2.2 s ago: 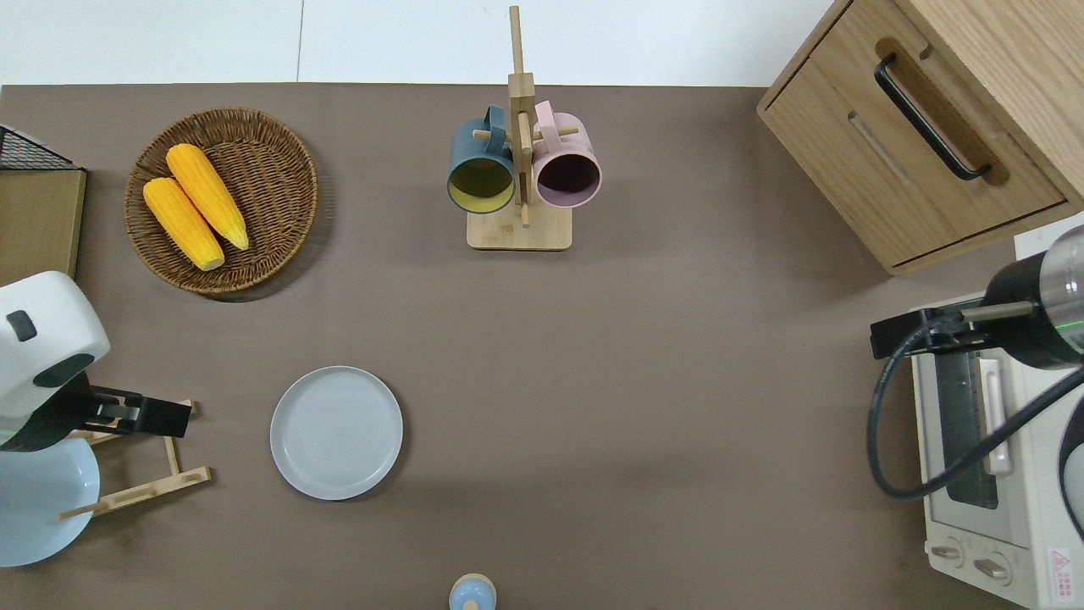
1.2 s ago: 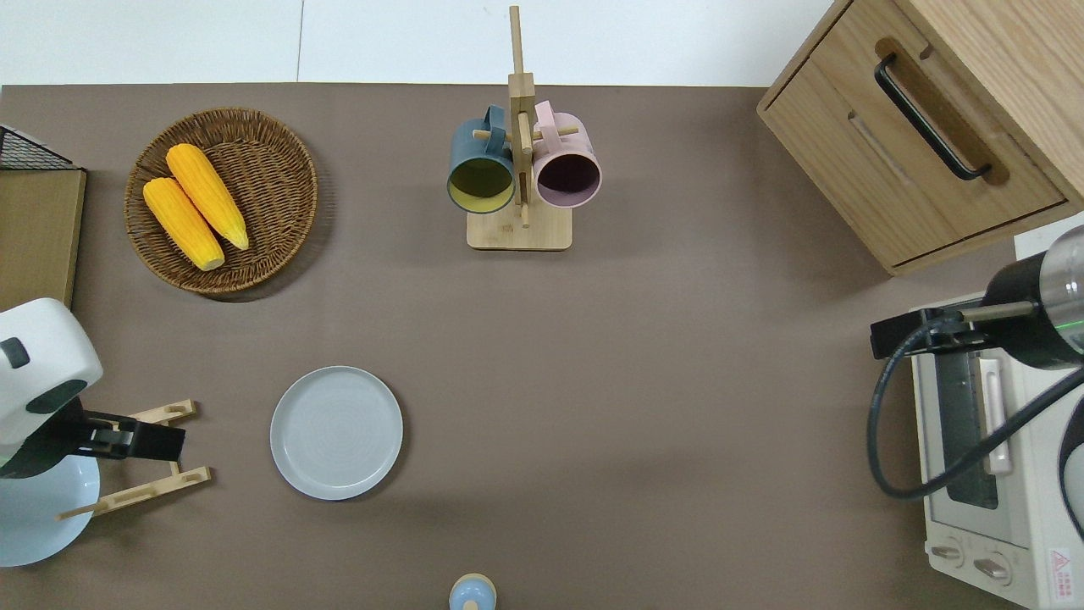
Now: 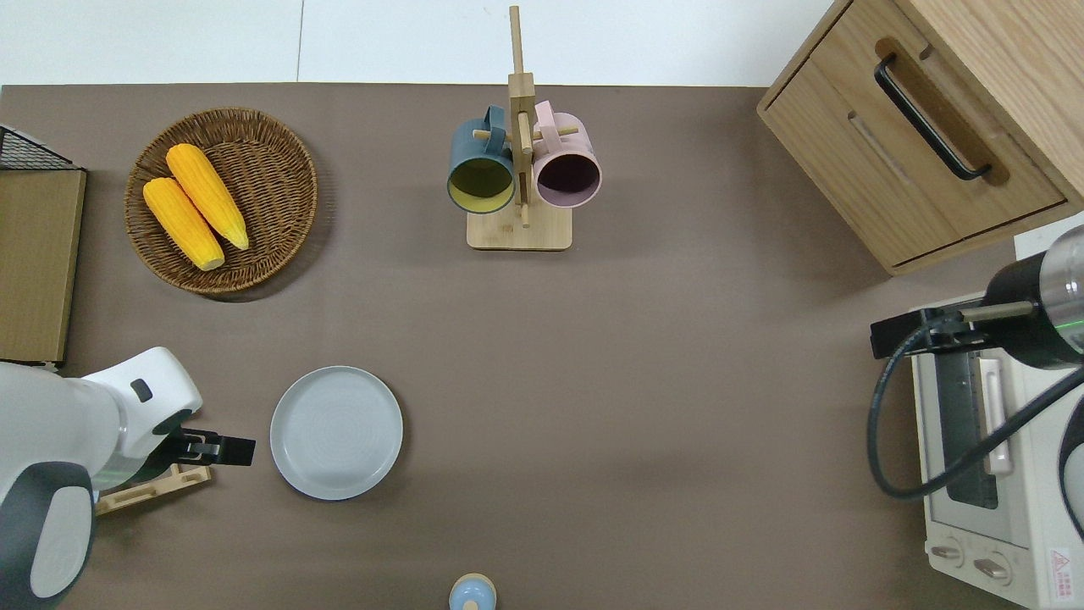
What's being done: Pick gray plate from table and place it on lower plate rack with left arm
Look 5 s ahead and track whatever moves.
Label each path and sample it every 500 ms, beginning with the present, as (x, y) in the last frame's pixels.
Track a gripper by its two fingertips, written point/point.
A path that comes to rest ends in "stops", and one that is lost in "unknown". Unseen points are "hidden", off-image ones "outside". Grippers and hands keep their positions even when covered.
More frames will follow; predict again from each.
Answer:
gray plate: (337, 432) (337, 432) (337, 432) (338, 432) (340, 432) (342, 432) (343, 431) (342, 428) (322, 428) (296, 429) (271, 430)
robot's left gripper: (244, 453)/(171, 447) (269, 449)/(202, 445) (292, 440)/(230, 437) (307, 433)/(248, 429) (305, 431)/(261, 428) (291, 430)/(284, 430) (289, 429)/(287, 429) (280, 421)/(278, 421) (263, 412)/(260, 412) (232, 414)/(229, 414) (192, 424)/(189, 424)

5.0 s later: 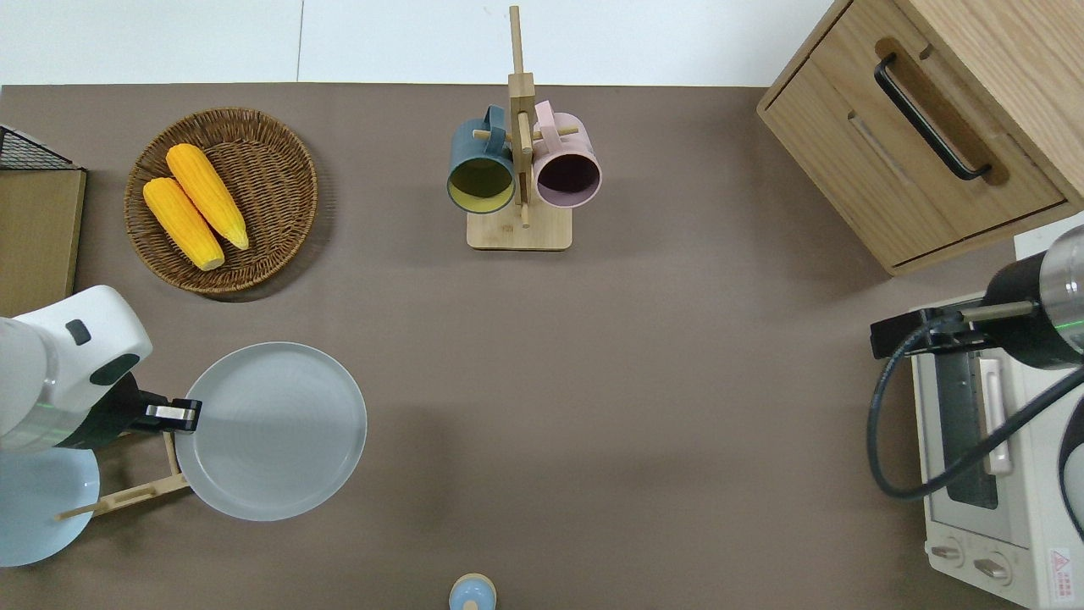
gray plate: (271, 430) (181, 422) (91, 413) (41, 403) (13, 399) (18, 406) (26, 411) (37, 415) (47, 419) (94, 438) (94, 445)
robot's left gripper: (192, 424)/(189, 424) (118, 429)/(114, 430) outside outside outside outside outside outside (19, 487)/(16, 489) (50, 496)/(47, 498) (44, 509)/(41, 511)

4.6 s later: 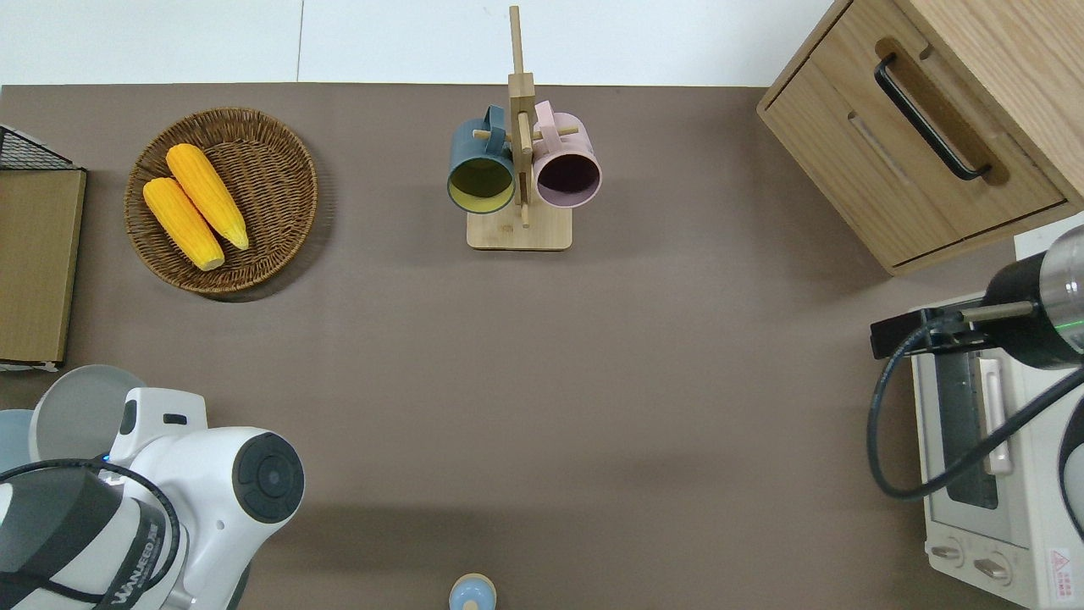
gray plate: (97, 439) (94, 446) (94, 452) (109, 453) (117, 456) stops
robot's left gripper: (51, 497)/(48, 499) (44, 512)/(42, 514) (53, 514)/(50, 516) (70, 506)/(67, 508) (90, 492)/(53, 521) (118, 473)/(43, 526) (137, 445)/(45, 487) (154, 439)/(46, 468) (215, 421)/(113, 441) (250, 422)/(153, 422) (195, 429)/(96, 424)

